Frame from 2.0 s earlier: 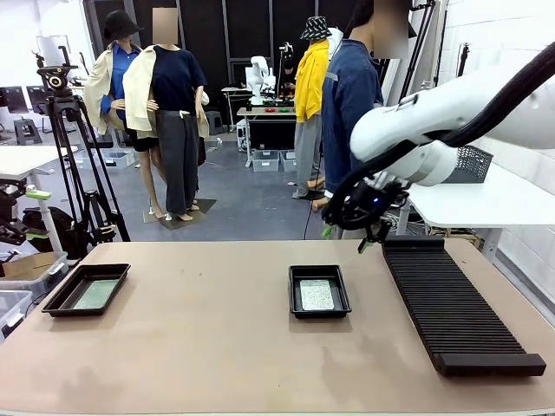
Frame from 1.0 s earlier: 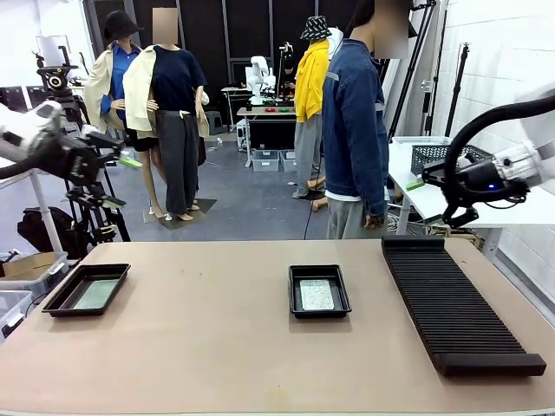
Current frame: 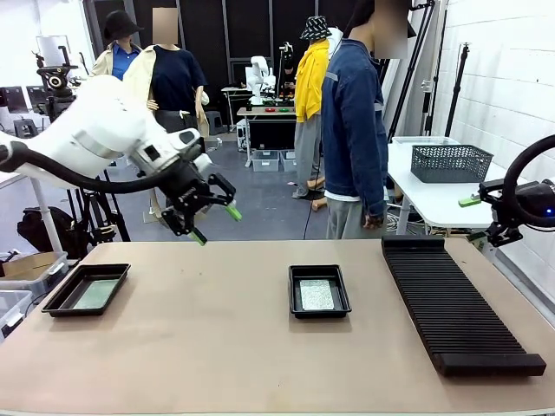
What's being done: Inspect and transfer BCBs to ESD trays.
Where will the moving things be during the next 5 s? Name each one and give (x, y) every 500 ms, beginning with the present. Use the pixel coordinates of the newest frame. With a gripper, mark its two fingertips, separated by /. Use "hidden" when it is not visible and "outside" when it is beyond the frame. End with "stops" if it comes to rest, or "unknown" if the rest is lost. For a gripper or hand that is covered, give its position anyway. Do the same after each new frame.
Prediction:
robot's left gripper: (238, 218)/(206, 241) (262, 242)/(227, 258) (281, 263)/(243, 273) (295, 280)/(258, 288) (304, 282)/(269, 290) (309, 278)/(274, 286) (308, 274)/(275, 282) (308, 278)/(277, 285) (304, 284)/(283, 289) (297, 290)/(292, 291) (295, 291)/(294, 291)

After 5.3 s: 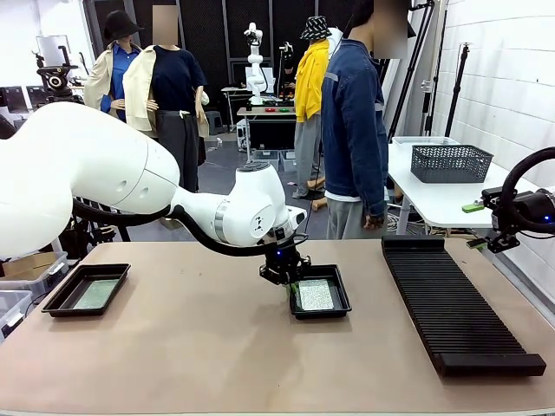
black tray with circuit board: (319, 291) (298, 292) (277, 293) (255, 292) (231, 289) (203, 289) (177, 290) (158, 294) stops
robot's left gripper: (295, 291)/(294, 291) (289, 288)/(288, 288) (261, 285)/(260, 285) (234, 286)/(233, 286) (209, 283)/(208, 283) (184, 286)/(183, 286) (155, 288)/(154, 288) (138, 294)/(137, 294) (139, 290)/(135, 291) (143, 275)/(123, 276) (150, 269)/(115, 272)

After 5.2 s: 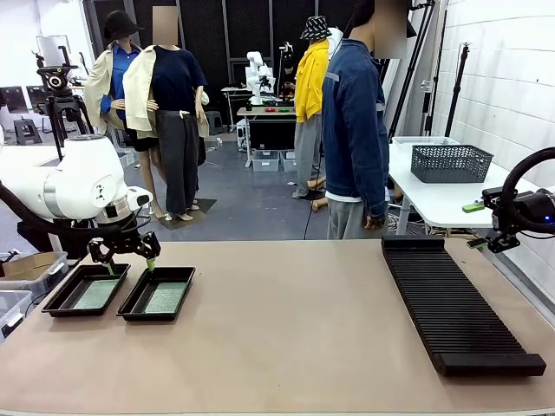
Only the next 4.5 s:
robot's left gripper: (150, 269)/(115, 272) (150, 269)/(115, 272) (150, 269)/(115, 272) (150, 269)/(115, 272) (150, 269)/(115, 272) (150, 269)/(115, 272) (138, 253)/(105, 264) (105, 215)/(82, 240) (78, 196)/(70, 229) (77, 202)/(70, 235)

